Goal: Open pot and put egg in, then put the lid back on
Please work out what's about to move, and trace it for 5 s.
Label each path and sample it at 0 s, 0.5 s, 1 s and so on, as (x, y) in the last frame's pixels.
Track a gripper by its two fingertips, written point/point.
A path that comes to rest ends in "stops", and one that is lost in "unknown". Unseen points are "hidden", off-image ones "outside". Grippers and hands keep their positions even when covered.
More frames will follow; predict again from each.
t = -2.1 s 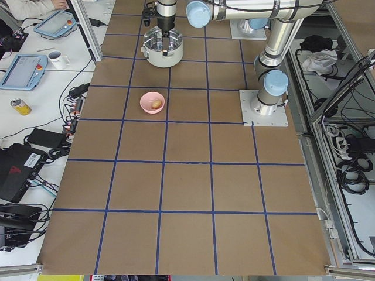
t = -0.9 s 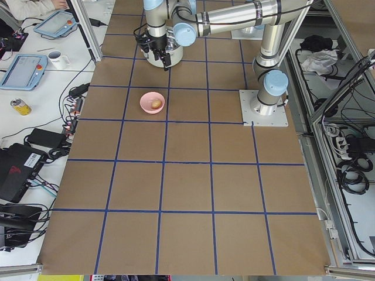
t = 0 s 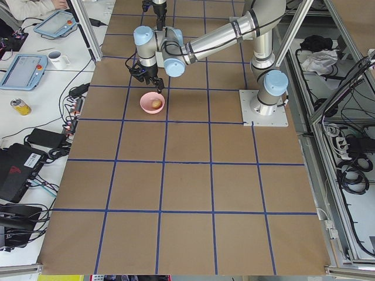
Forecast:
brown egg: (156, 104) (156, 104) (156, 104) (156, 104) (156, 104) (156, 104) (156, 104) (156, 104) (155, 104) (155, 96) (154, 86)
glass pot lid: (163, 38) (163, 38) (163, 38) (163, 38) (164, 27) (165, 11) (167, 0) stops
robot's left gripper: (160, 93)/(149, 85) (161, 99)/(150, 91) (160, 105)/(149, 97) (159, 105)/(150, 98) (157, 105)/(149, 99) (159, 106)/(151, 100) (162, 108)/(153, 101) (161, 109)/(153, 102) (160, 109)/(153, 103) (159, 107)/(154, 102) (157, 101)/(152, 95)
robot's right gripper: (161, 35)/(164, 27) (162, 37)/(164, 29) (162, 37)/(164, 31) (162, 35)/(164, 31) (164, 28)/(165, 24) (167, 6)/(167, 2) outside stops

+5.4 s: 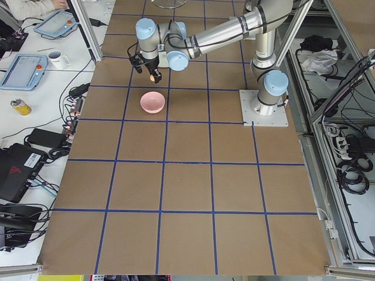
brown egg: (153, 78) (154, 43) (154, 34) (156, 39) (159, 44) (161, 47) hidden hidden hidden hidden hidden
robot's left gripper: (157, 83)/(153, 77) (158, 48)/(153, 42) (156, 38)/(151, 32) (159, 41)/(154, 36) (163, 49)/(158, 44) (164, 51)/(159, 47) (164, 51)/(159, 47) (165, 53)/(157, 45) (163, 49)/(155, 40) (161, 44)/(152, 34) (163, 51)/(154, 40)
robot's right gripper: outside outside outside outside outside outside outside outside outside outside (169, 2)/outside

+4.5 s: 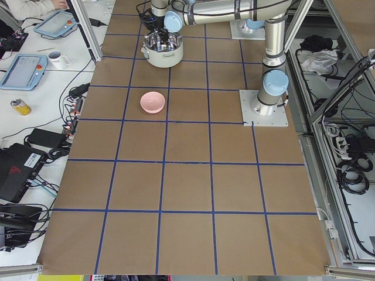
glass pot lid: hidden hidden (165, 24) (164, 28) (164, 33) (163, 37) stops
robot's left gripper: (161, 44)/(152, 34) (163, 51)/(154, 40) (165, 59)/(161, 48) (167, 56)/(165, 45) (167, 49)/(167, 38) (168, 48)/(168, 36) (170, 48)/(170, 36) stops
robot's right gripper: outside (169, 2)/outside (166, 19)/(163, 14) (163, 28)/(160, 24) (164, 32)/(161, 28) (165, 34)/(162, 30) (165, 35)/(162, 31) (165, 36)/(162, 33) (165, 36)/(161, 31) (167, 25)/(162, 18) (167, 0)/outside

